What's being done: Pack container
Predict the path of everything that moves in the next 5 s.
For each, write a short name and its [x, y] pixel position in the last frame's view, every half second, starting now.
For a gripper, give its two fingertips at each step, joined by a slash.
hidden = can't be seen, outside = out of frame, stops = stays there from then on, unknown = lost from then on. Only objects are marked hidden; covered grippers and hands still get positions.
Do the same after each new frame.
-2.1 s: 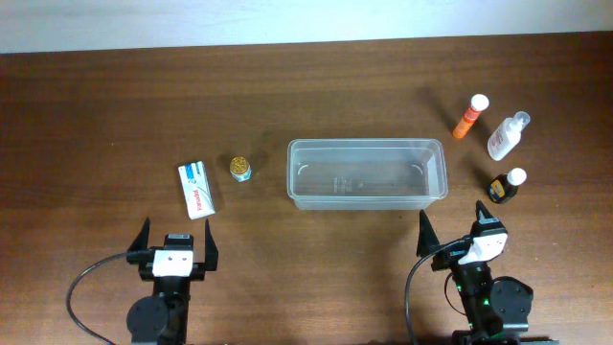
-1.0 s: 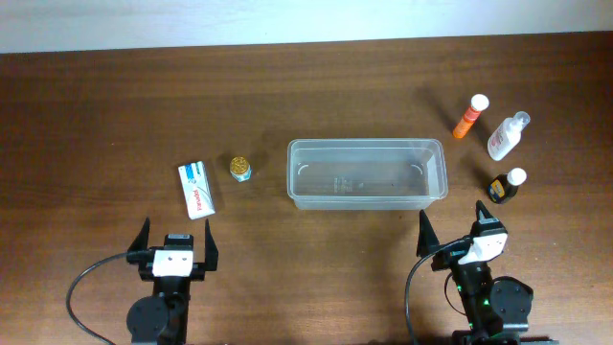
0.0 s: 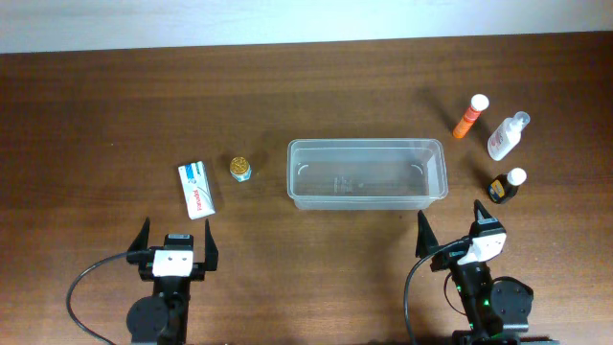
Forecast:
robot's right gripper: [421, 212]/[469, 204] [433, 206]/[488, 195] [459, 172]/[520, 166] [490, 153]/[552, 155] [533, 163]/[597, 175] [540, 157]/[597, 171] [504, 170]/[549, 164] [495, 182]/[535, 177] [493, 184]/[532, 179] [493, 185]/[532, 180] [487, 193]/[523, 189]

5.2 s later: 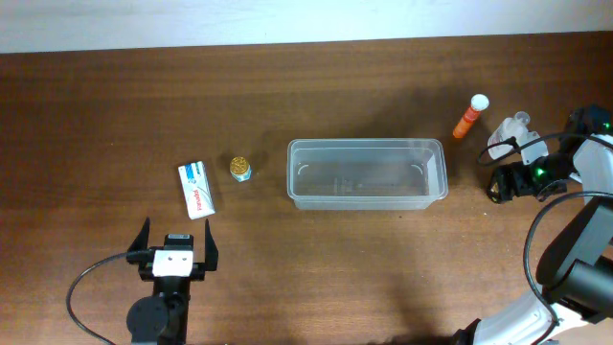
dark bottle with white cap: [506, 186] [506, 186] [506, 186] [507, 186] [496, 180] [471, 164] [446, 149] [426, 143] [420, 154] [416, 164] [415, 170]
robot's right gripper: [489, 192]/[524, 188] [495, 188]/[524, 185] [499, 187]/[514, 185] [501, 186]/[509, 185] [500, 193]/[507, 193] [528, 164]/[536, 165] [455, 146]/[463, 145] [420, 139]/[429, 139] [414, 153]/[423, 153] [408, 164]/[416, 164] [407, 169]/[415, 169]

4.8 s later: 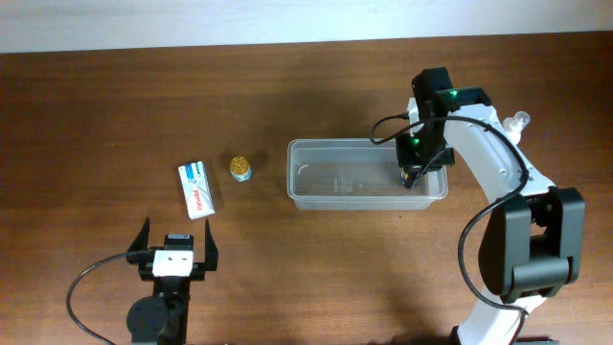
robot's right gripper: [407, 168]/[414, 168] [409, 169]/[416, 169] [409, 169]/[421, 168] [412, 157]/[428, 156] [447, 97]/[496, 96] [472, 81]/[521, 83] [455, 91]/[497, 94] [455, 94]/[492, 97] [459, 102]/[492, 105] [464, 107]/[483, 108] [468, 108]/[478, 109]

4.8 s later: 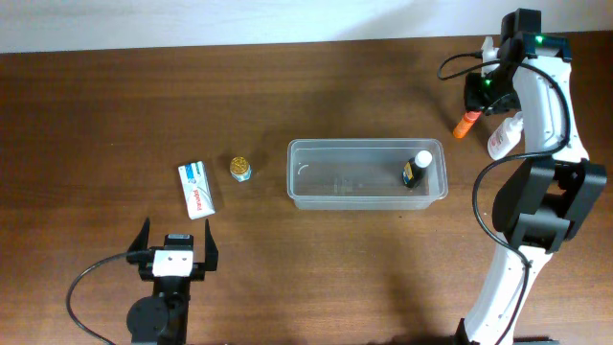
orange tube with white cap: [470, 116] [475, 111] [475, 101] [447, 106] [407, 140] [398, 149] [396, 153] [401, 154] stops
robot's right gripper: [468, 107]/[479, 108] [468, 115]/[477, 116] [483, 84]/[493, 85] [426, 75]/[436, 76] [394, 129]/[405, 127] [395, 136]/[406, 135] [390, 143]/[400, 142] [396, 142]/[406, 142] [392, 152]/[404, 152] [391, 151]/[407, 150] [424, 105]/[449, 104]

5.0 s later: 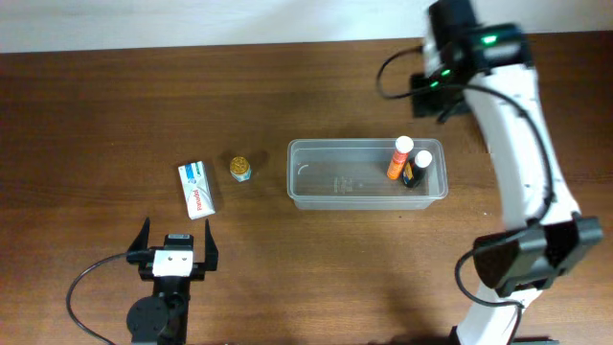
white bottle with clear cap: hidden hidden [508, 136] [508, 136] [508, 136] [505, 137] [520, 121] [505, 82] [463, 111] [422, 139] [380, 168]
robot's right gripper: [424, 105]/[449, 104] [533, 92]/[564, 100] [518, 106]/[563, 106] [498, 127]/[532, 128] [502, 132]/[516, 132] [501, 134]/[510, 135] [520, 115]/[528, 116] [500, 85]/[510, 86] [412, 148]/[421, 146] [391, 156]/[399, 156] [374, 167]/[383, 165]

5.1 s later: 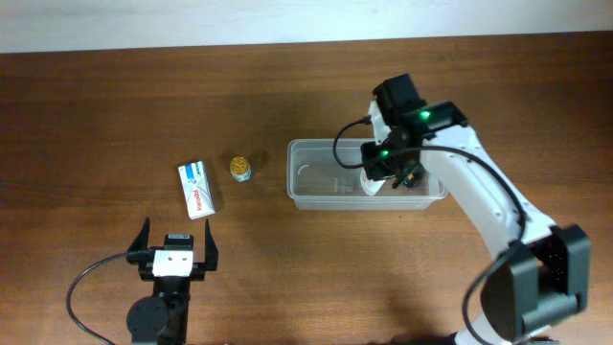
robot's left gripper: [151, 220]/[204, 221] [151, 220]/[204, 221] [151, 220]/[204, 221] [151, 220]/[204, 221] [151, 220]/[204, 221] [151, 220]/[204, 221] [151, 220]/[204, 221] [151, 220]/[204, 221] [151, 220]/[204, 221] [151, 220]/[204, 221] [159, 207]/[215, 216]
robot's right gripper: [371, 171]/[380, 169] [370, 166]/[379, 165] [374, 165]/[385, 163] [373, 165]/[387, 162] [374, 132]/[396, 128] [464, 103]/[524, 104] [547, 116]/[610, 134] [548, 150]/[606, 170] stops

